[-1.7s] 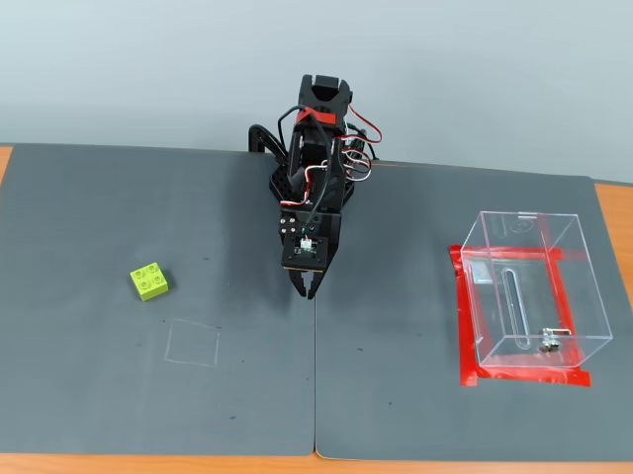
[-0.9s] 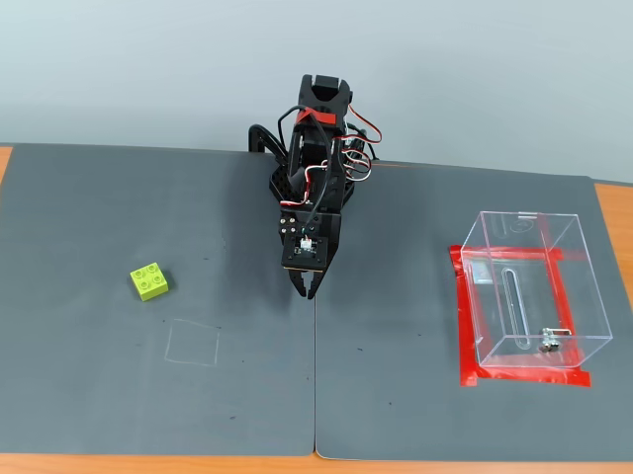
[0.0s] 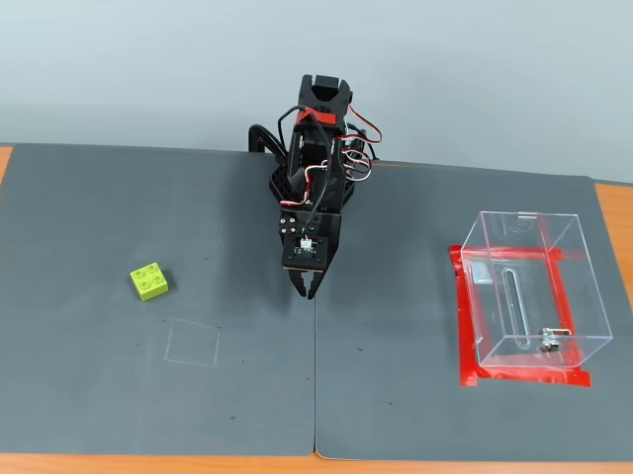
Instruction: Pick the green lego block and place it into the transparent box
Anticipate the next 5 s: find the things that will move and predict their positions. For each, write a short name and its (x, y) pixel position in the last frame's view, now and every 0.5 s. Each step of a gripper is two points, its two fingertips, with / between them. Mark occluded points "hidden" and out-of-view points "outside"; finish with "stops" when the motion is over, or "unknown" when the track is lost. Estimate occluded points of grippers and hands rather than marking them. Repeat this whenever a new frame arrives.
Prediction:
gripper: (304, 298)/(304, 298) (304, 298)/(304, 298) (303, 297)/(303, 297) (304, 291)/(304, 291) (296, 285)/(277, 282) (247, 261)/(225, 250) (186, 238)/(174, 221) (157, 252)/(140, 226) (142, 266)/(116, 238) (142, 282)/(116, 254) (142, 291)/(118, 263)

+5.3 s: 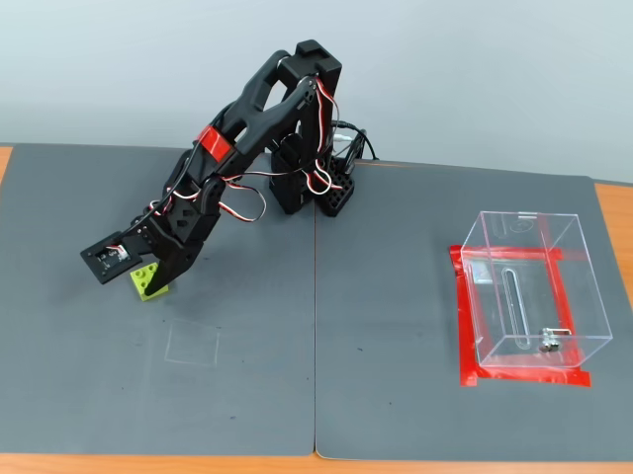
green lego block: (149, 281) (148, 282) (149, 282) (149, 282) (150, 284) (149, 291) (154, 295) (200, 311) (328, 311) (464, 268) (548, 247)
gripper: (139, 297)/(116, 270) (154, 303)/(128, 278) (160, 301)/(134, 276) (159, 301)/(139, 282) (159, 300)/(142, 283) (159, 300)/(147, 288) (152, 301)/(138, 289) (201, 316)/(182, 307) (338, 312)/(316, 312) (469, 265)/(454, 275) (547, 239)/(541, 253)

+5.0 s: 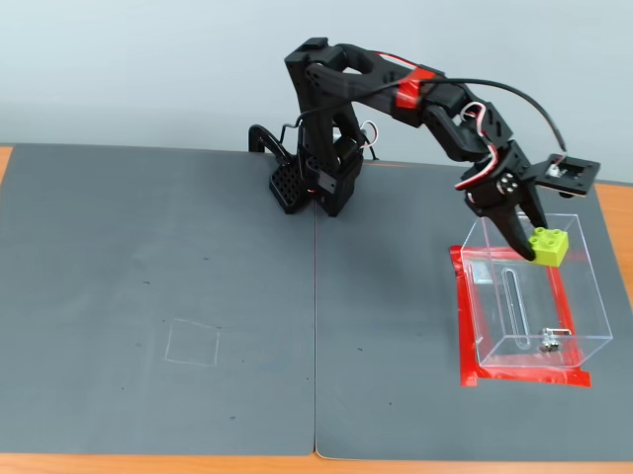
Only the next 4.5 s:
green lego block: (548, 247) (549, 251) (531, 275) (500, 312) stops
gripper: (547, 239)/(541, 253) (547, 245)/(543, 259) (548, 247)/(542, 268) (548, 246)/(541, 271) (539, 255)/(539, 255) (448, 277)/(448, 277) (347, 282)/(347, 282) (326, 294)/(326, 294) (313, 301)/(313, 301) (312, 298)/(312, 298)

